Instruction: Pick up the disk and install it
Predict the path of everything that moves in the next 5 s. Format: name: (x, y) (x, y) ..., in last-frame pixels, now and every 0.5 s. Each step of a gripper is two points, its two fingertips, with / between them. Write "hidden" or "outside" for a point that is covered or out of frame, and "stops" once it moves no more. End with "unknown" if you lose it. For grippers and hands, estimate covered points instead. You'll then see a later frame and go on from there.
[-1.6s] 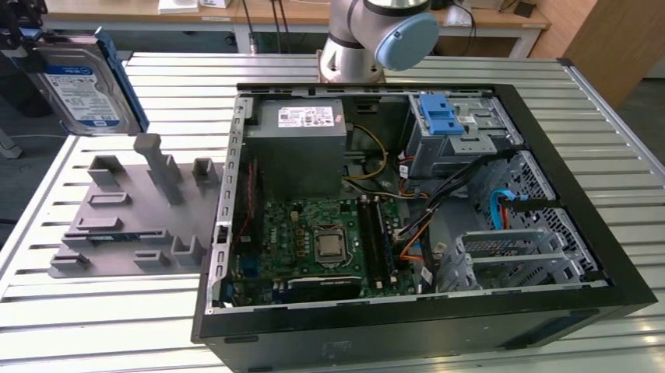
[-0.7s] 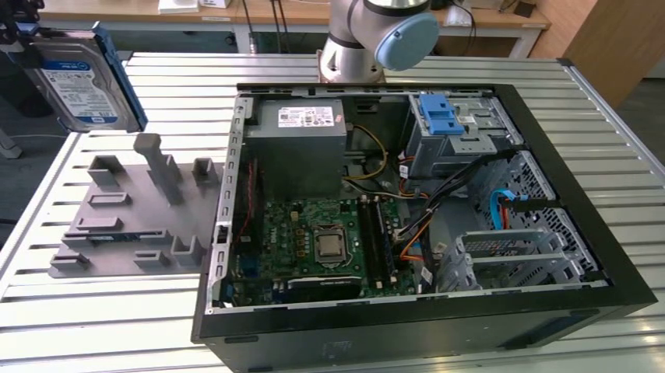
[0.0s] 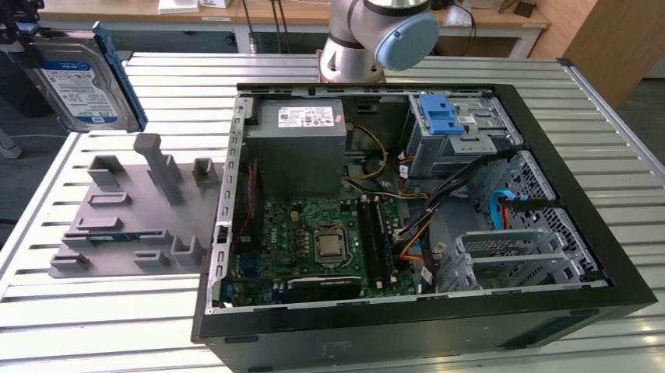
hard disk in blue caddy: (87, 81) (87, 81) (86, 79) (83, 73) (79, 67) (76, 62) (72, 54) (66, 44) (60, 34) (53, 24) (47, 13)
black Robotiq gripper: (32, 65)/(42, 51) (32, 65)/(42, 51) (31, 63)/(40, 49) (26, 57)/(35, 43) (21, 50)/(30, 35) (18, 44)/(28, 29) (17, 40)/(26, 26) outside outside outside outside

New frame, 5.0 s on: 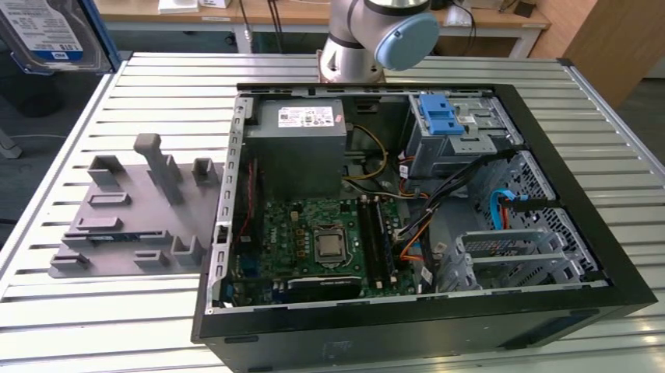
hard disk in blue caddy: (47, 13) (54, 13) (61, 13) (68, 13) (74, 15) (80, 18) (87, 21) (93, 24) (98, 28) (106, 31) (119, 32)

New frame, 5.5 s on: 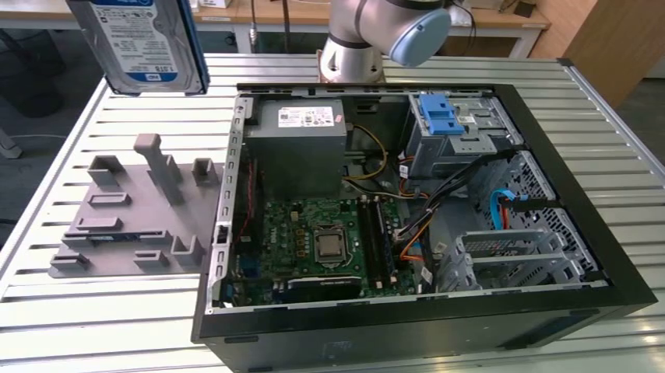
hard disk in blue caddy: (137, 32) (159, 33) (168, 36) (168, 40) (175, 46) (188, 48) (207, 48) (221, 51) (232, 55) (242, 59) (252, 64)
black Robotiq gripper: outside (114, 2)/(122, 0) (115, 4)/(122, 0) (115, 8)/(123, 0) (123, 13)/(130, 0) (139, 15)/(145, 1) (162, 16)/(168, 2) (178, 19)/(183, 5) (189, 24)/(194, 9) (200, 28)/(204, 13) (211, 32)/(215, 17)

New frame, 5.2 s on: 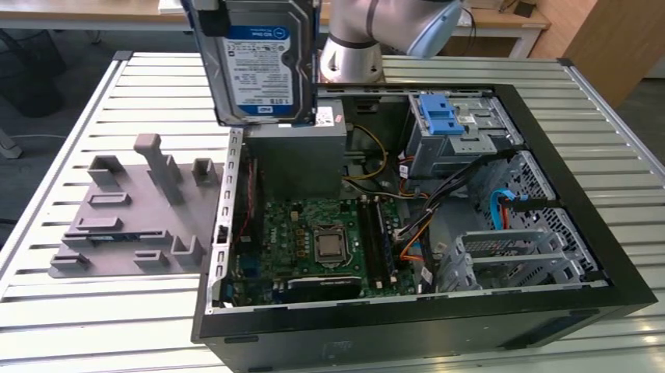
hard disk in blue caddy: (257, 65) (281, 65) (306, 65) (330, 66) (353, 66) (372, 66) stops
black Robotiq gripper: (215, 34)/(219, 19) (242, 34)/(245, 19) (269, 35)/(271, 20) (296, 37)/(297, 21) (321, 38)/(321, 22) (343, 38)/(343, 23) stops

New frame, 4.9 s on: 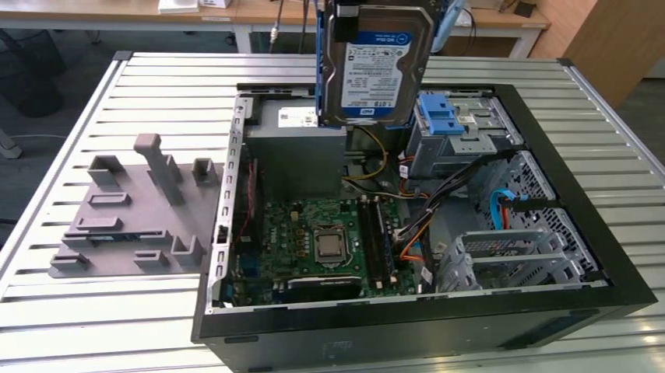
hard disk in blue caddy: (375, 68) (379, 79) (385, 90) (396, 99) (406, 109) (416, 121) (426, 132) (437, 143) (449, 154) (456, 168) (471, 174)
black Robotiq gripper: (346, 40)/(346, 25) (348, 51)/(348, 35) (353, 61)/(353, 45) (364, 70)/(363, 52) (374, 82)/(373, 64) (384, 94)/(382, 76) (395, 107)/(392, 88) (406, 120)/(402, 100) (418, 133)/(414, 112) (424, 148)/(420, 127) (440, 156)/(435, 134)

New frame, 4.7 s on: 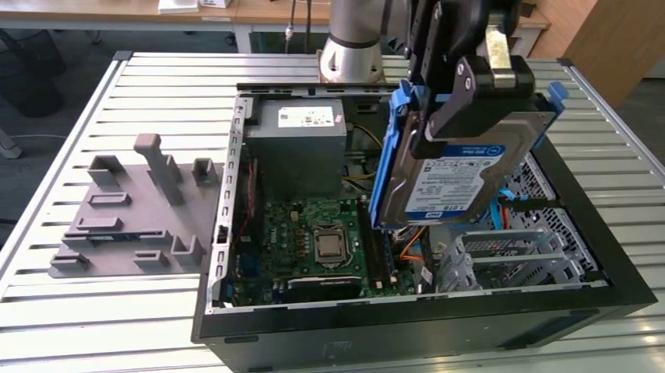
hard disk in blue caddy: (459, 173) (478, 175) (485, 183) (498, 189) (516, 193) (524, 196) (529, 199) (539, 201) (551, 203) (559, 204) (564, 205)
black Robotiq gripper: (427, 154)/(423, 133) (448, 157)/(443, 136) (455, 166)/(449, 144) (470, 173)/(464, 150) (490, 177)/(483, 155) (498, 180)/(491, 157) (504, 185)/(496, 162) (514, 187)/(506, 164) (527, 190)/(519, 167) (535, 191)/(527, 168) (541, 192)/(533, 169)

